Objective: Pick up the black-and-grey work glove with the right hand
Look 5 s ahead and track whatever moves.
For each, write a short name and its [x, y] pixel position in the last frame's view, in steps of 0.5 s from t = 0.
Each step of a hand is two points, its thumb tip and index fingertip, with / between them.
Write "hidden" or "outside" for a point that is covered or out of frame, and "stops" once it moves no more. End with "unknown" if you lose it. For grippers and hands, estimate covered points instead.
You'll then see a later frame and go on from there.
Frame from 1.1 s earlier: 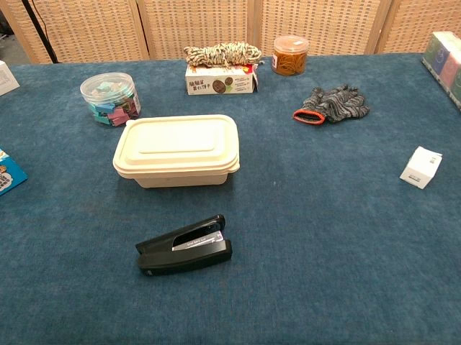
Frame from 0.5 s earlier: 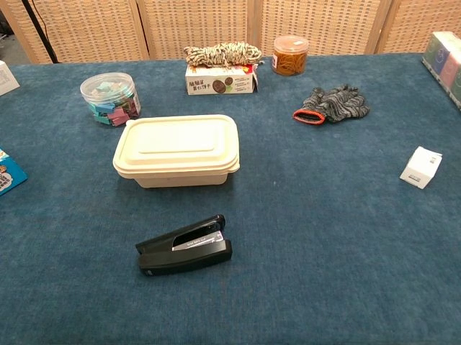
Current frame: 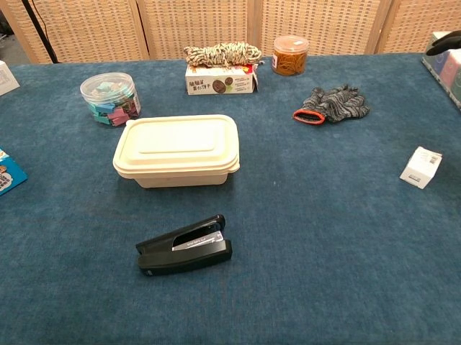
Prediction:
black-and-grey work glove: [333, 105] [333, 105] [333, 105] [333, 105] [333, 114] [359, 129] [369, 134] [369, 134] [369, 134] [370, 134] [383, 133]
right robot hand: [460, 115]/[427, 53] [385, 109]/[359, 52] [342, 91]/[328, 66] [324, 95]/[316, 82] [333, 102]/[319, 100] [376, 115]/[357, 119] [389, 120]/[362, 101] [374, 135]/[346, 81] [359, 150]/[335, 97] [365, 156]/[349, 119] [374, 135]/[361, 116]

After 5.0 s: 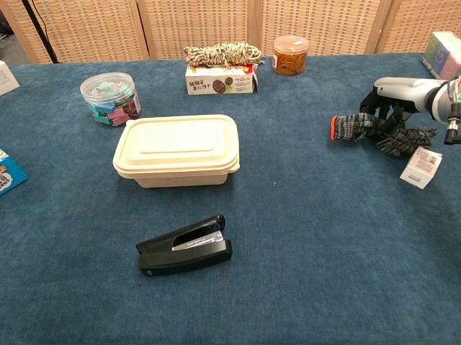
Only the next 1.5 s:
black-and-grey work glove: [383, 133] [371, 108] [334, 99] [289, 93]
right robot hand: [374, 135]/[361, 116] [358, 110]/[349, 88] [320, 99]/[311, 74] [274, 94]/[265, 65]
left robot hand: outside outside [11, 150]/[65, 71] [54, 160]/[136, 78]

